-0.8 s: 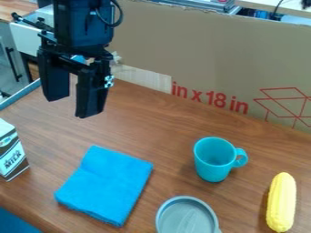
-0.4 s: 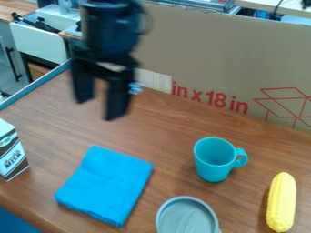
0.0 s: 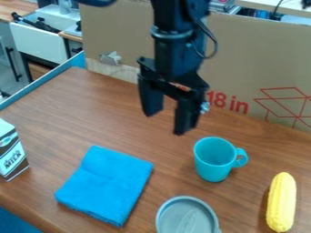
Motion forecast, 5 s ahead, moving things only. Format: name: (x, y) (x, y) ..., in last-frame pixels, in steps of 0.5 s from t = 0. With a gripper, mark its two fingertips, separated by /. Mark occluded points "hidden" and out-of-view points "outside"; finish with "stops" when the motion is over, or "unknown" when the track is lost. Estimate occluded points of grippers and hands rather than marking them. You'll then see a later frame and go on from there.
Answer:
teal cup: (217, 159) (217, 159) (216, 159) (214, 161) (212, 161) (213, 156) (189, 117) (129, 94) (62, 91) (51, 104) (60, 114)
black robot gripper: (154, 114)/(180, 134) (167, 123)/(195, 140) (169, 135)/(196, 151) (169, 138)/(195, 153) (179, 142)/(199, 153) (187, 148)/(195, 152) (162, 109)/(170, 114) (102, 89)/(109, 93) (37, 89)/(44, 91) (29, 104)/(36, 105) (40, 115)/(46, 114)

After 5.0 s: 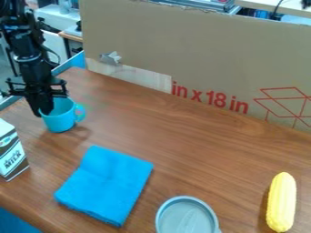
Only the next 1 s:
black robot gripper: (40, 115)/(46, 114) (33, 100)/(49, 101) (41, 62)/(68, 68)

